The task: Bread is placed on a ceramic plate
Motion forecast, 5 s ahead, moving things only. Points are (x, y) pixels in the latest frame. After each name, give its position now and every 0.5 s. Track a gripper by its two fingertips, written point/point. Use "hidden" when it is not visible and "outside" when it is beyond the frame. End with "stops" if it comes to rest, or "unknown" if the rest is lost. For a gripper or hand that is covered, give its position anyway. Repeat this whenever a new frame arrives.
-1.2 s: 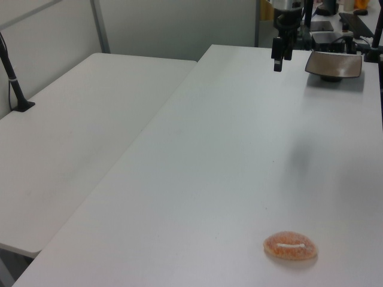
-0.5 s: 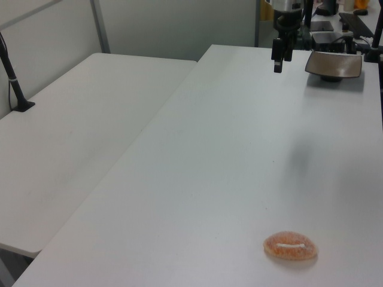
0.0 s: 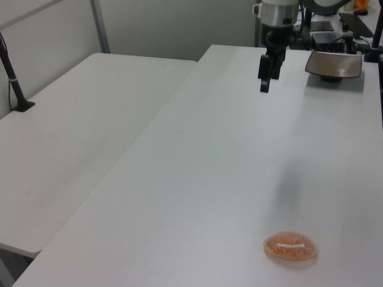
oval bread roll: (291, 246) (291, 246) (291, 246) (291, 246) (291, 246) (290, 247) (279, 223) (272, 170) (268, 117) (276, 91) (288, 75)
gripper: (274, 81)/(264, 93) (273, 113)/(267, 129) (276, 160)/(277, 181) (284, 208)/(287, 235) (287, 227)/(292, 257) (287, 239)/(289, 250) (279, 224)/(279, 231) (266, 155)/(266, 160) (266, 113)/(265, 117) (275, 86)/(274, 89) (286, 72)/(284, 75)

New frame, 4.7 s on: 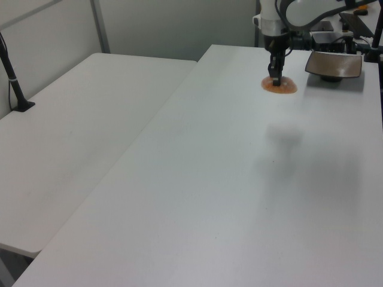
oval bread roll: (279, 85) (293, 69) (311, 54) (324, 53) (335, 55) (337, 62) (335, 66) stops
gripper: (278, 81)/(277, 85) (292, 66)/(291, 69) (312, 47)/(311, 50) (330, 39)/(329, 42) (336, 53)/(334, 56) (339, 53)/(334, 63) (336, 47)/(328, 60) (330, 27)/(320, 36) (313, 33)/(302, 40) (298, 42)/(289, 51) (286, 57)/(277, 68)

